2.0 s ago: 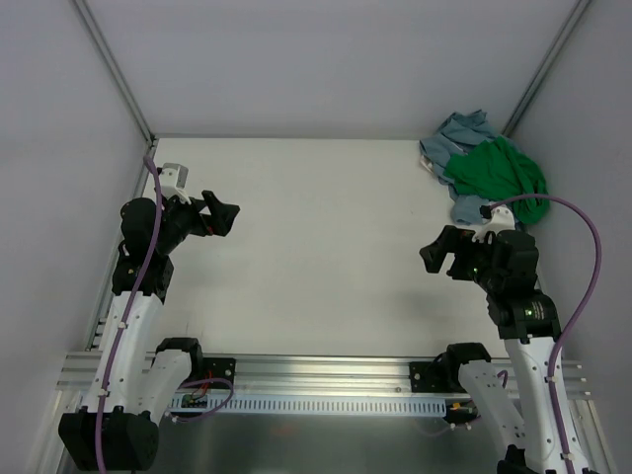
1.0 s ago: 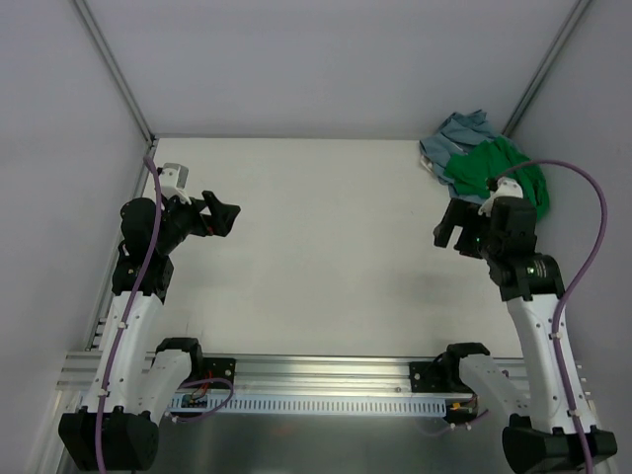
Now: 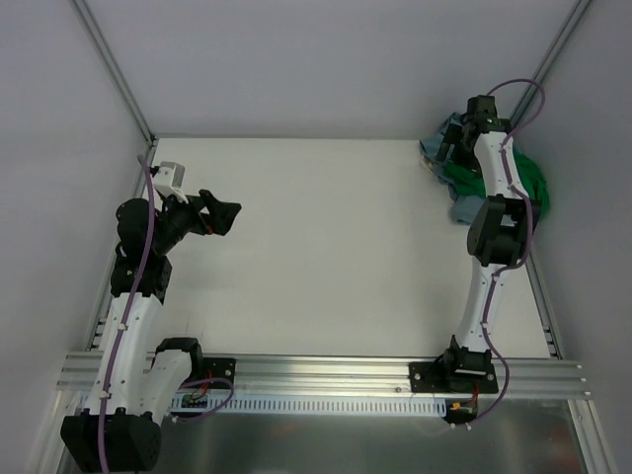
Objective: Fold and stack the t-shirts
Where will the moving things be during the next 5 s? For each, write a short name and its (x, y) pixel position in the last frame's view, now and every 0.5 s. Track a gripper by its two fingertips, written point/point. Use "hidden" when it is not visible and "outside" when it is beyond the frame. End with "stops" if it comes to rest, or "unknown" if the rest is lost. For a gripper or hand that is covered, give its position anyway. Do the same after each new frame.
green t-shirt: (502, 178) (502, 178) (503, 179) (475, 178) (386, 181) (354, 209) (351, 213) stops
robot's right gripper: (444, 166)/(475, 177) (454, 164)/(482, 176) (465, 175)/(465, 175) (454, 148)/(454, 148) (369, 143)/(370, 143) (268, 212)/(291, 209) (379, 189)/(413, 194) (416, 166)/(442, 178) (445, 156)/(468, 171) (444, 171)/(447, 173) (448, 175)/(448, 175)

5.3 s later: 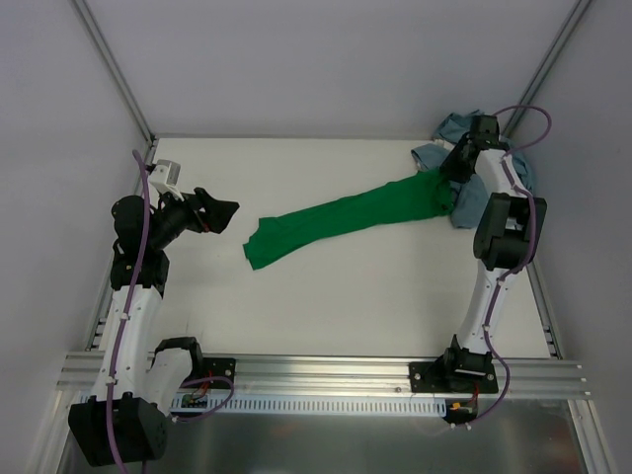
green t-shirt: (350, 215) (350, 215) (351, 226) (359, 238) (363, 244) stops
robot's left gripper: (209, 196)/(237, 202) (209, 196)/(237, 202) (209, 196)/(237, 202) (223, 207)/(249, 214) (224, 228)/(249, 235) (225, 235)/(250, 241) (225, 237)/(250, 244) (223, 235)/(249, 240) (237, 235)/(264, 228) (265, 192)/(292, 197) (254, 215)/(280, 221)
robot's right gripper: (442, 172)/(450, 178) (438, 192)/(438, 192) (422, 237)/(422, 237) (413, 280)/(438, 299) (421, 273)/(446, 290) (428, 272)/(453, 287) (431, 268)/(444, 275) (437, 269)/(437, 269) (439, 259)/(439, 259) (441, 260)/(441, 260) (443, 263)/(443, 263)

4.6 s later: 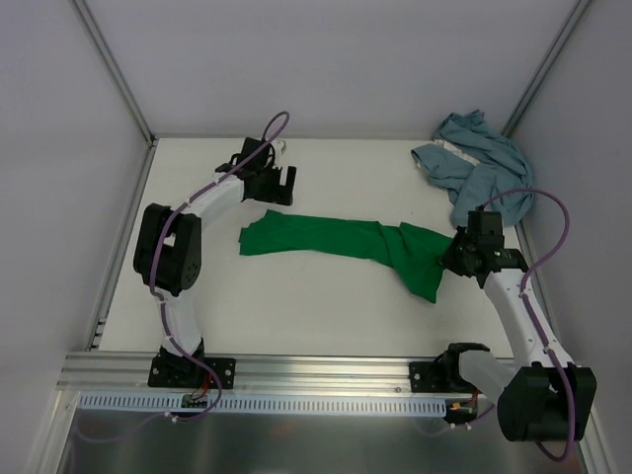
green t-shirt: (363, 247) (364, 248) (365, 249) (365, 249) (365, 249) (365, 249) (362, 235) (349, 214) (339, 233) (332, 261) (326, 296)
robot's left gripper: (264, 196)/(291, 201) (254, 217)/(280, 222) (273, 219)/(296, 226) (275, 217)/(298, 224) (281, 212)/(300, 217) (290, 214)/(291, 214) (273, 194)/(274, 194) (214, 155)/(215, 155) (194, 179)/(195, 180) (203, 228)/(204, 229) (218, 258)/(235, 259)
robot's right gripper: (442, 261)/(442, 261) (443, 263)/(443, 263) (442, 263)/(442, 263) (440, 263)/(440, 263) (440, 262)/(440, 262) (440, 263)/(440, 263) (443, 255)/(443, 255) (472, 202)/(472, 202) (476, 223)/(476, 223) (451, 273)/(451, 273) (427, 288)/(440, 295)

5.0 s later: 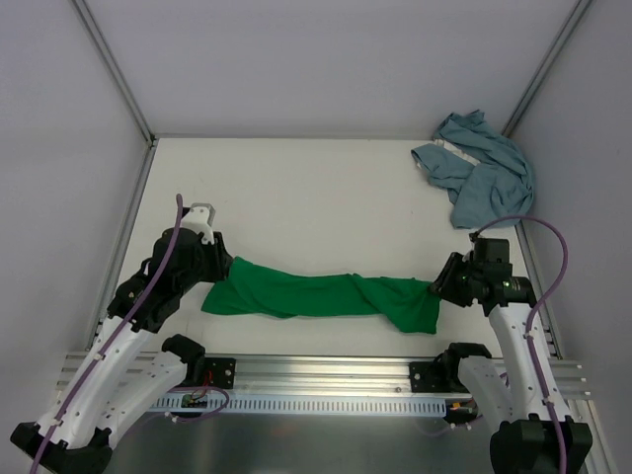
green t-shirt: (326, 296) (327, 297) (327, 297) (336, 287) (334, 288) (334, 295) stops
robot's left gripper: (220, 257)/(231, 258) (213, 255)/(248, 258) stops
robot's right gripper: (430, 288)/(439, 293) (424, 285)/(442, 295) (433, 288)/(433, 288) (439, 240)/(439, 240) (430, 253)/(430, 253) (415, 312)/(416, 313) (414, 312)/(442, 327) (425, 287)/(451, 305) (433, 271)/(452, 284) (433, 272)/(451, 283) (439, 275)/(439, 275)

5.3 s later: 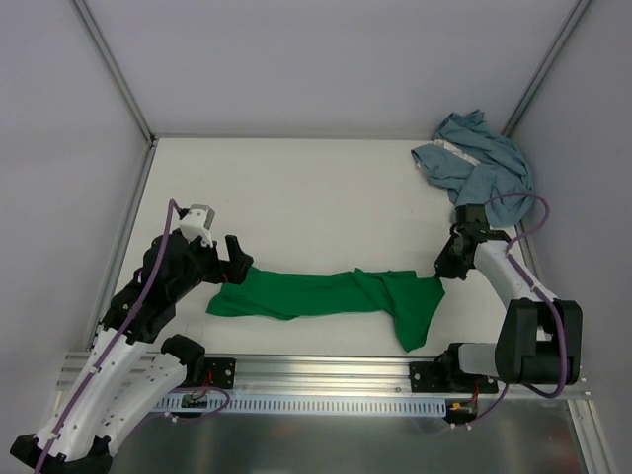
green t-shirt: (337, 298) (344, 292) (347, 288) (346, 289) (346, 289) (345, 290) (340, 287) (338, 238) (333, 227) (342, 265) (359, 283)
robot's left gripper: (217, 252)/(252, 258) (226, 249)/(260, 255) (242, 247)/(271, 252) (238, 267)/(263, 267) (241, 271)/(265, 270) (245, 269)/(260, 269) (250, 257)/(251, 257) (207, 175)/(208, 175) (150, 182)/(152, 182) (115, 203)/(117, 204) (151, 188)/(152, 188)
robot's right gripper: (439, 273)/(439, 273) (448, 228)/(448, 228) (450, 240)/(450, 240) (449, 246)/(449, 246) (448, 247)/(448, 247) (448, 247)/(448, 247) (446, 251)/(446, 251) (479, 185)/(479, 185) (521, 167)/(521, 167) (593, 224)/(593, 224) (567, 157)/(567, 157)

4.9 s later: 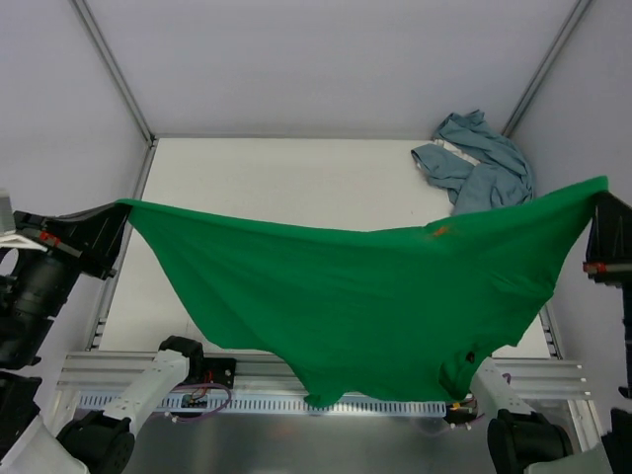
green t-shirt: (366, 291) (342, 262) (337, 241) (337, 247) (337, 247) (337, 247) (349, 248) stops
robot's left gripper: (128, 199)/(129, 199) (219, 178)/(220, 178) (218, 165)/(243, 163) (211, 169)/(246, 162) (249, 249)/(277, 238) (249, 250)/(277, 239) (236, 228)/(266, 219) (233, 238)/(264, 230) (244, 231)/(274, 224) (242, 191)/(271, 187) (244, 207)/(271, 203)
robot's right gripper: (607, 188)/(607, 188) (468, 162)/(468, 162) (437, 139)/(460, 154) (429, 169)/(460, 185) (384, 260)/(412, 274) (377, 273)/(404, 287) (406, 262)/(432, 281) (434, 236)/(460, 257) (421, 235)/(448, 253) (425, 247)/(454, 264) (424, 251)/(453, 268)

